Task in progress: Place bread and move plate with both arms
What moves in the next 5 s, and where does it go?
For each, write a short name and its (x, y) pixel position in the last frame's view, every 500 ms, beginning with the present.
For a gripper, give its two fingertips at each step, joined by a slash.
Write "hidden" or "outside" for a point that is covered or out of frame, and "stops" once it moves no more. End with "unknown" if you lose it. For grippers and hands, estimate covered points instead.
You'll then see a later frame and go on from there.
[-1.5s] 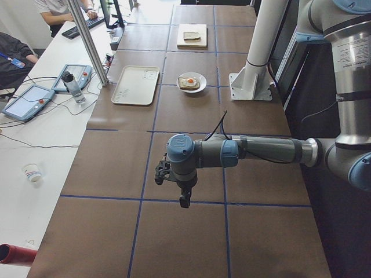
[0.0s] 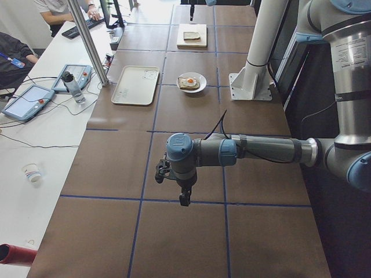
plain bread slice: (192, 36) (192, 36) (192, 36) (192, 36) (192, 36) (192, 37) (192, 37) (192, 38) (192, 41) (189, 52) (185, 64)
robot's right gripper: (192, 22)/(192, 19) (193, 32)/(193, 29) (194, 36)/(195, 33) (195, 36)/(195, 34) (195, 36)/(195, 34) (195, 36)/(195, 36) (195, 35)/(195, 35) (195, 34)/(195, 34) (193, 34)/(193, 34) (188, 42)/(188, 42) (188, 59)/(188, 59)

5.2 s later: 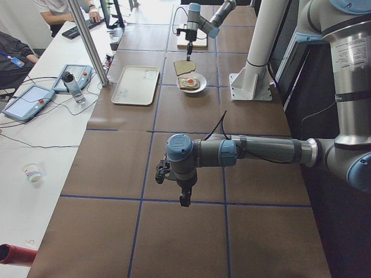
plain bread slice: (184, 67) (186, 73) (187, 79) stops
robot's left gripper: (188, 203)/(192, 183) (188, 203)/(192, 183) (188, 204)/(192, 183) (188, 204)/(193, 184) (188, 203)/(192, 183) (182, 196)/(188, 177) (168, 182)/(176, 164) (158, 166)/(168, 149) (160, 147)/(169, 131) (181, 122)/(185, 108) (194, 103)/(195, 89)
robot's right gripper: (188, 63)/(188, 63) (190, 73)/(190, 73) (191, 75)/(191, 75) (192, 75)/(192, 75) (189, 72)/(189, 71) (175, 55)/(176, 52) (174, 35)/(172, 31) (183, 11)/(179, 6) (194, 3)/outside stops

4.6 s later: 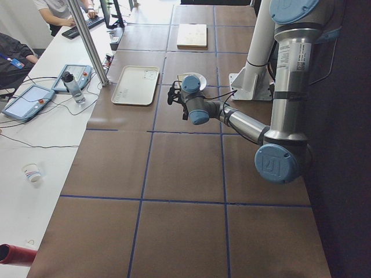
plain bread slice: (188, 80) (188, 80) (188, 80) (188, 80) (188, 79) (189, 77) (190, 75) (181, 73) (164, 71) (148, 69) (140, 70)
white round plate: (191, 82) (191, 82) (191, 82) (191, 82) (191, 82) (192, 80) (193, 78) (183, 76) (167, 74) (151, 72) (143, 73)
toast with fried egg: (189, 83) (189, 83) (189, 83) (189, 83) (189, 83) (190, 81) (190, 78) (181, 76) (165, 74) (149, 73) (141, 74)
robot's left gripper: (185, 118)/(188, 104) (195, 100)/(195, 86) (196, 97)/(195, 84) (194, 95)/(193, 84) (196, 96)/(194, 86) (195, 93)/(195, 88) (196, 87)/(196, 86) (196, 80)/(196, 79) (187, 77)/(187, 76) (162, 76)/(162, 76) (144, 81)/(144, 80)

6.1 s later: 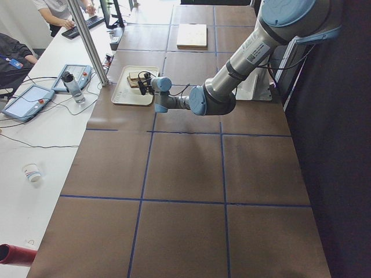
robot's left gripper: (148, 88)/(145, 81) (147, 92)/(144, 79) (148, 93)/(145, 80) (147, 105)/(146, 91) (150, 125)/(155, 112) (163, 166)/(172, 151) (185, 197)/(189, 177) (184, 197)/(187, 175) (190, 214)/(191, 191) (194, 214)/(195, 192) (194, 209)/(196, 188)

